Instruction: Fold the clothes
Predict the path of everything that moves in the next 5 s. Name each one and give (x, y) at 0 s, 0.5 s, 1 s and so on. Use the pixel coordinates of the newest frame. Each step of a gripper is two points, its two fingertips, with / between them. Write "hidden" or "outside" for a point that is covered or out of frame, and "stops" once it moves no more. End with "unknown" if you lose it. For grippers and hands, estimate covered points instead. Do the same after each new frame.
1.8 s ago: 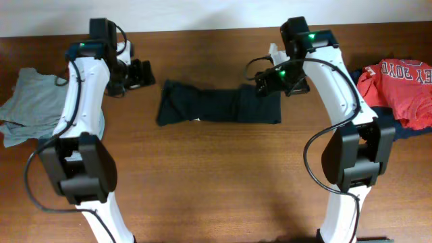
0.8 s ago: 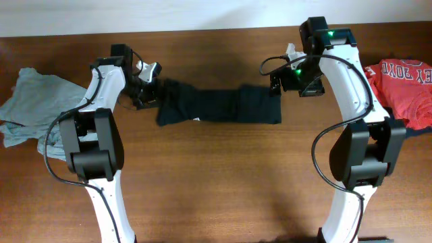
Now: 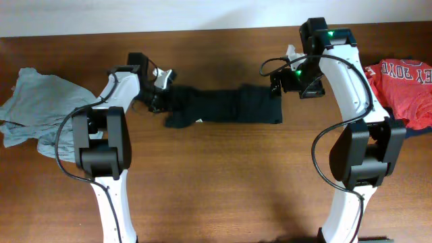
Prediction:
black garment with white logo: (223, 105) (207, 105) (213, 102) (224, 102) (227, 103) (227, 103) (227, 103) (227, 103) (227, 103) (227, 103) (235, 103)
robot's left gripper: (181, 106)/(181, 106) (157, 107)/(158, 107) (188, 89)/(189, 89) (228, 92)/(229, 93) (226, 86)/(254, 95) (233, 71)/(261, 79) (152, 29)/(181, 19) (113, 50)/(141, 33) (111, 50)/(140, 33) (111, 52)/(140, 35) (112, 54)/(140, 37)
robot's right gripper: (271, 97)/(299, 97) (271, 96)/(299, 97) (271, 95)/(299, 96) (277, 77)/(305, 80) (317, 49)/(347, 57) (318, 51)/(348, 60) (282, 68)/(311, 72) (223, 92)/(253, 91) (219, 91)/(243, 92) (229, 93)/(235, 93) (251, 99)/(252, 99)

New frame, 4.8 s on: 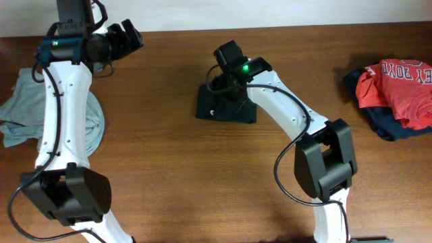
black garment with white logo: (227, 103) (247, 103) (247, 103) (247, 103) (247, 103) (250, 103) (258, 104) (266, 104) stops
robot's left gripper: (111, 53)/(140, 36) (110, 54)/(139, 37) (108, 54)/(137, 37) (107, 55)/(136, 38) (106, 55)/(135, 38) (105, 55)/(135, 38) (104, 55)/(134, 38) (104, 57)/(134, 39) (115, 55)/(147, 43) (181, 72)/(208, 73) (191, 80)/(215, 82)
robot's right gripper: (238, 95)/(238, 95) (263, 97)/(283, 102) (252, 86)/(279, 89) (248, 96)/(261, 95) (245, 94)/(255, 93) (248, 96)/(249, 96) (265, 96)/(267, 95) (279, 98)/(280, 98) (275, 94)/(302, 102) (312, 83)/(340, 95) (294, 97)/(317, 110)

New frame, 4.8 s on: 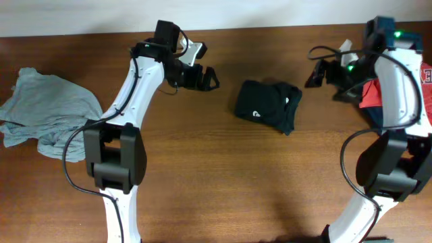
black garment with white logo: (269, 105) (262, 106) (256, 106) (267, 100) (333, 88) (404, 77) (408, 80) (412, 83) hidden hidden hidden
robot's left gripper: (193, 81)/(217, 84) (179, 69)/(204, 70) (167, 63)/(192, 63) (162, 65)/(188, 65) (158, 65)/(184, 65) (158, 65)/(184, 65) (158, 73)/(184, 72) (157, 74)/(184, 73) (158, 71)/(184, 70) (147, 31)/(179, 33) (112, 27)/(154, 25)
robot's right gripper: (304, 87)/(331, 99) (284, 109)/(303, 121) (264, 105)/(272, 111) (272, 107)/(272, 107) (335, 71)/(336, 71) (430, 79)/(430, 80) (430, 79)/(430, 79) outside outside outside (332, 61)/(348, 76)

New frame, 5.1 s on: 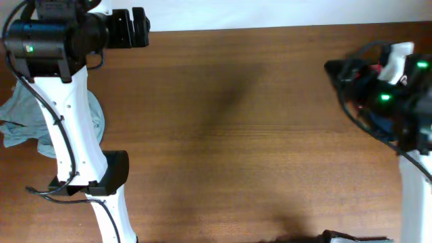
robot's left gripper: (110, 27)/(152, 26) (96, 26)/(146, 25) (99, 77)/(142, 71) (108, 93)/(143, 87) stops
robot's right gripper: (324, 68)/(347, 82) (334, 105)/(372, 115) (358, 107)/(403, 120) (352, 107)/(394, 118) (341, 110)/(380, 119) (346, 109)/(392, 118) (378, 119)/(431, 130) (314, 136)/(352, 134) (305, 144)/(339, 143) (305, 146)/(338, 147) (305, 146)/(338, 147)

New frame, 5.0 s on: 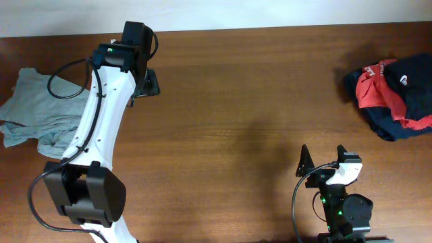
robot's left gripper: (108, 94)/(144, 88) (111, 91)/(146, 84) (110, 61)/(147, 48) (102, 127)/(134, 116) (104, 151)/(138, 144) (106, 158)/(141, 153) stops

